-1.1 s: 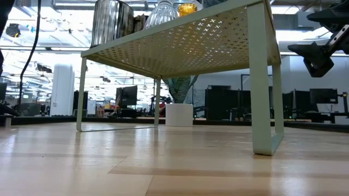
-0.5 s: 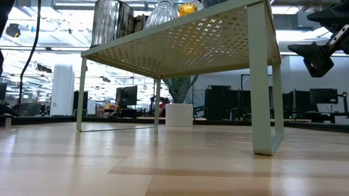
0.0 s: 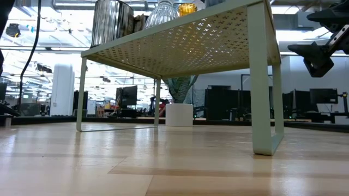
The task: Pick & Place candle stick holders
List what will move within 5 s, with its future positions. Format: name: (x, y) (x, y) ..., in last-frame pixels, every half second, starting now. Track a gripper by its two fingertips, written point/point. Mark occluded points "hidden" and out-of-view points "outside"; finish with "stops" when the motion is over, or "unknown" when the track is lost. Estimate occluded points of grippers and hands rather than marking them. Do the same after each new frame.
left gripper: outside outside outside outside (101, 22)/(96, 38) (93, 27)/(88, 42) (94, 50)/(94, 66) (95, 51)/(94, 65) stops

